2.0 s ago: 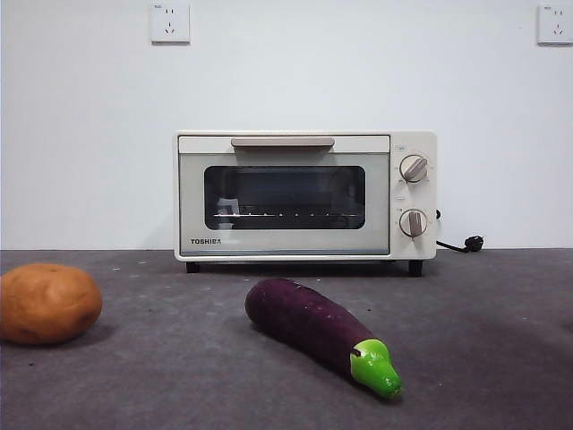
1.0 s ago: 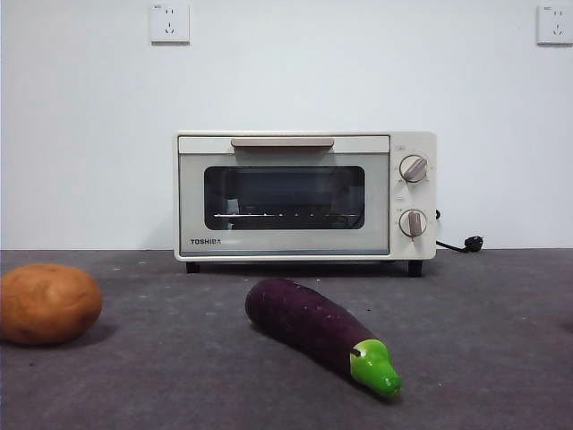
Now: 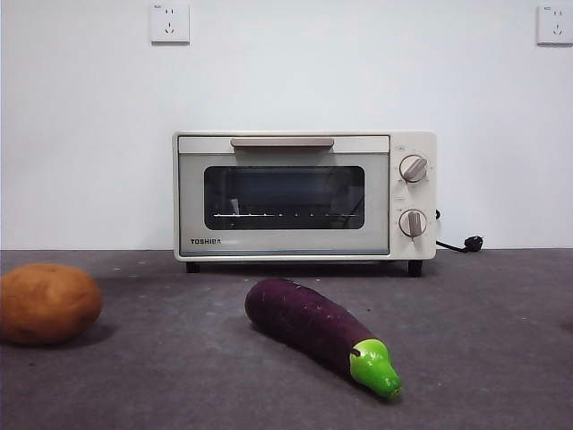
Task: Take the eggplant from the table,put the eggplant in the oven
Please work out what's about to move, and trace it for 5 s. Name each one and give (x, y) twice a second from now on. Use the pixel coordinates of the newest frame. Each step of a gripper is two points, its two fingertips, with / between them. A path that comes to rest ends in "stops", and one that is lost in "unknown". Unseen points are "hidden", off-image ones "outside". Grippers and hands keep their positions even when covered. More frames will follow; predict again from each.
left gripper: outside outside outside outside outside (212, 35)/(216, 32) (250, 96)/(254, 91) (258, 120)/(261, 116) (263, 135)/(267, 131) (273, 139)/(276, 135) (301, 150)/(306, 145)

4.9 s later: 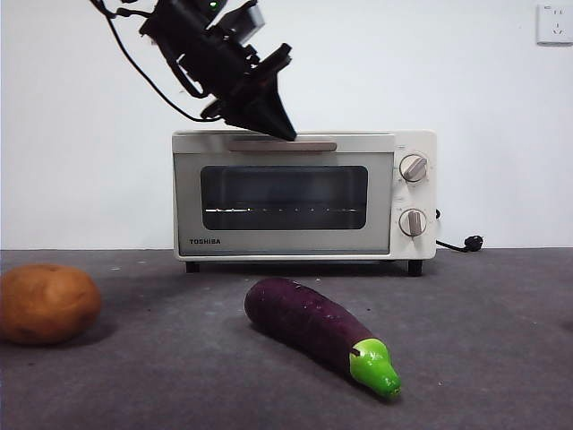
oven door with glass window: (284, 194) (284, 202) (284, 214) (283, 244) (283, 267) stops
left gripper: (292, 142)/(296, 137) (324, 169)/(330, 164) (342, 178)/(348, 172) (332, 151)/(336, 145) (323, 130)/(328, 125) outside outside outside outside outside outside
right gripper: outside outside outside outside outside outside outside outside outside (291, 153)/(384, 189) (289, 299)/(382, 312)

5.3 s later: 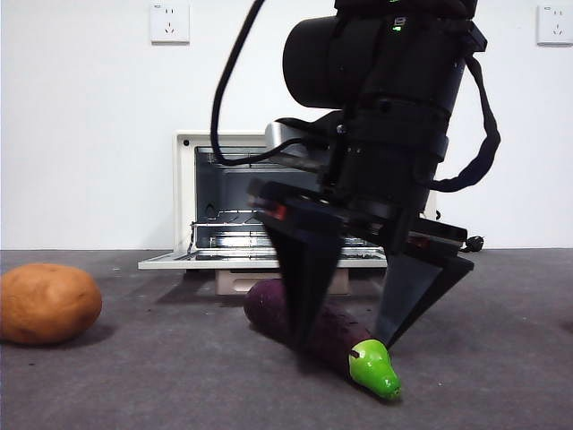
purple eggplant: (320, 333) (320, 329) (312, 191) (322, 166) (297, 186) (313, 180) (324, 192) (321, 207) stops
right gripper: (300, 348)/(381, 350) (322, 340)/(362, 336) (315, 202)/(357, 204) (322, 175)/(352, 182) (295, 190)/(320, 201) (306, 189)/(327, 199) (316, 190)/(339, 200) (313, 189)/(342, 200) (309, 167)/(345, 180) (309, 125)/(353, 143) (338, 0)/(383, 21)

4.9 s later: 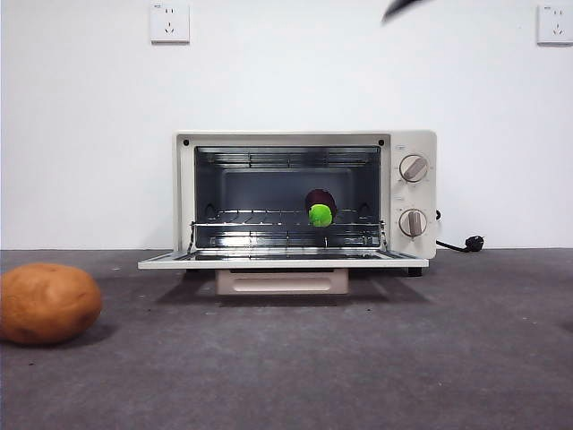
left gripper: outside outside outside outside outside outside outside (58, 177)/(63, 172) (81, 248)/(85, 243) (121, 279)/(125, 273) (142, 288)/(146, 282)

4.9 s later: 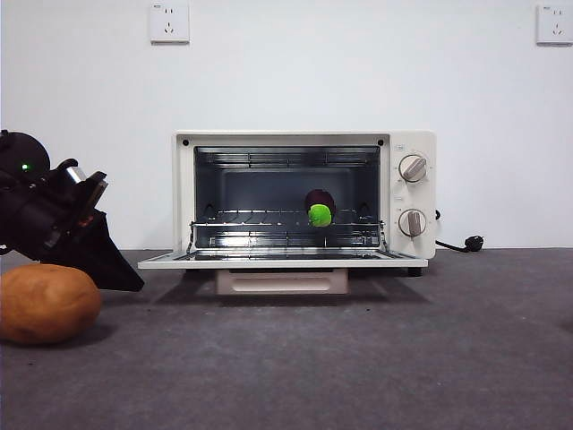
purple eggplant: (321, 208) (321, 208) (320, 206) (319, 197) (317, 192) (316, 194) (314, 200) stops
oven door with glass window: (283, 267) (283, 267) (284, 261) (284, 227) (284, 209) (283, 197) stops
left gripper: (140, 290)/(144, 284) (149, 279)/(152, 272) (152, 272)/(155, 265) (167, 238)/(170, 232) (176, 209)/(178, 203) (186, 173)/(187, 167) (193, 146)/(194, 140) (195, 117)/(196, 111) (196, 42)/(197, 37) outside outside

